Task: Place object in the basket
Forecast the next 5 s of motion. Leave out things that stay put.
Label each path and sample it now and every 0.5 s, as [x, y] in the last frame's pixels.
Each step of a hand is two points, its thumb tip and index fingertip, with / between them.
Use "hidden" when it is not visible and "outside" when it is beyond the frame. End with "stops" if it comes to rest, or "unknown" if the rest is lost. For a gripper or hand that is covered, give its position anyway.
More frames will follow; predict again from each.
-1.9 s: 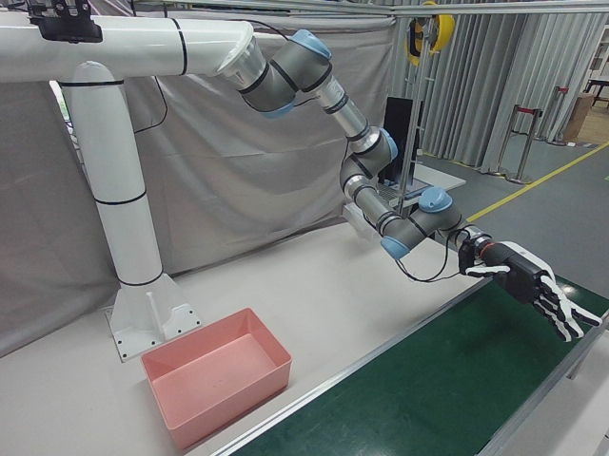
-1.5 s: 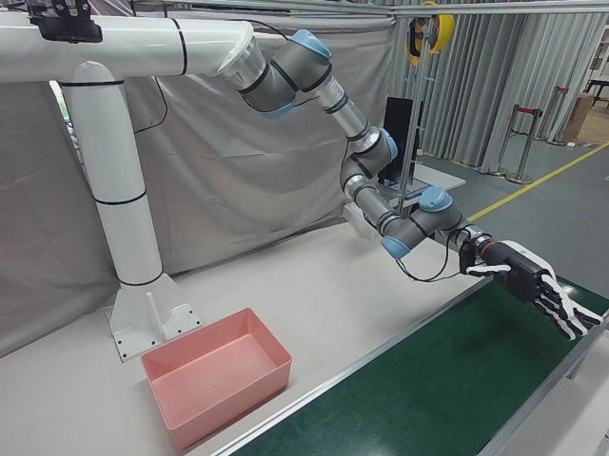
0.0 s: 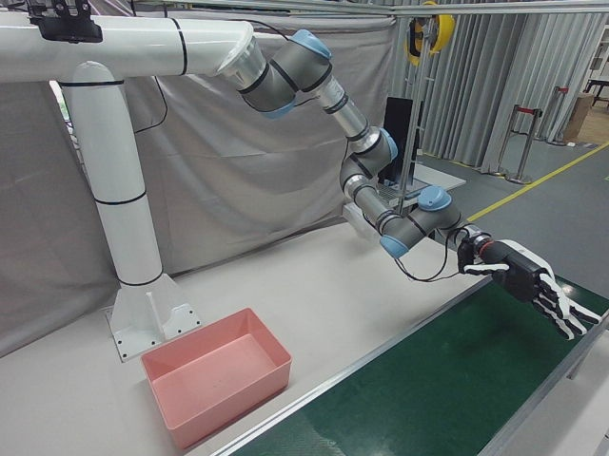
five-fingered robot hand: [465, 269]/[599, 320] [466, 268]/[601, 319] [467, 268]/[602, 319] [468, 268]/[602, 318] [468, 267]/[603, 318] [468, 267]/[603, 318] [467, 269]/[602, 320] [466, 271]/[600, 322] [467, 271]/[600, 322] [467, 271]/[600, 322] [459, 281]/[597, 340]

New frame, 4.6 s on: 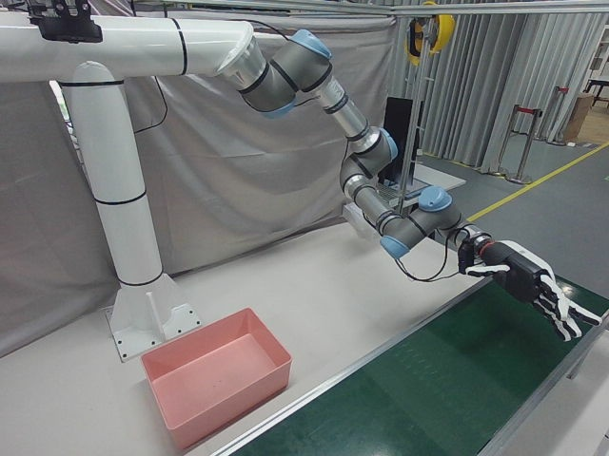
yellow-capped drink bottle: hidden hidden [317, 454] [342, 445] [366, 435] [381, 425] [395, 415] [382, 400] [367, 385] [289, 370] [212, 356]
five-fingered robot hand: [467, 271]/[600, 322] [457, 284]/[596, 346] [446, 297]/[590, 370] [417, 317]/[558, 407] [389, 337]/[526, 444] [379, 345]/[511, 452] [372, 351]/[499, 454] [354, 362]/[426, 431] [335, 374]/[348, 403] [267, 350]/[267, 386] [199, 326]/[187, 370]

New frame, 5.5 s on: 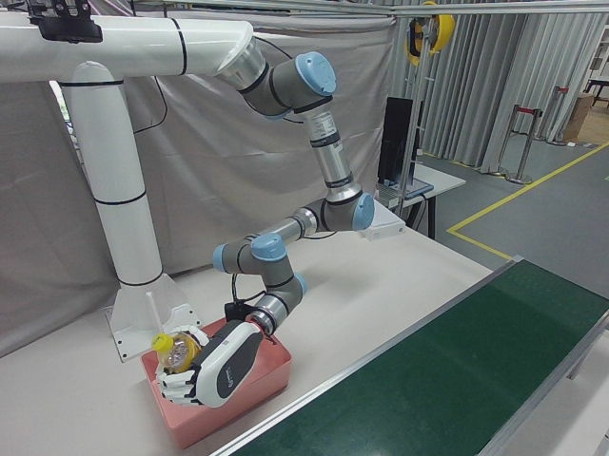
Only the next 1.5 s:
five-fingered robot hand: [175, 332]/[159, 370] [178, 320]/[166, 361] [182, 311]/[168, 362] [184, 304]/[156, 386]

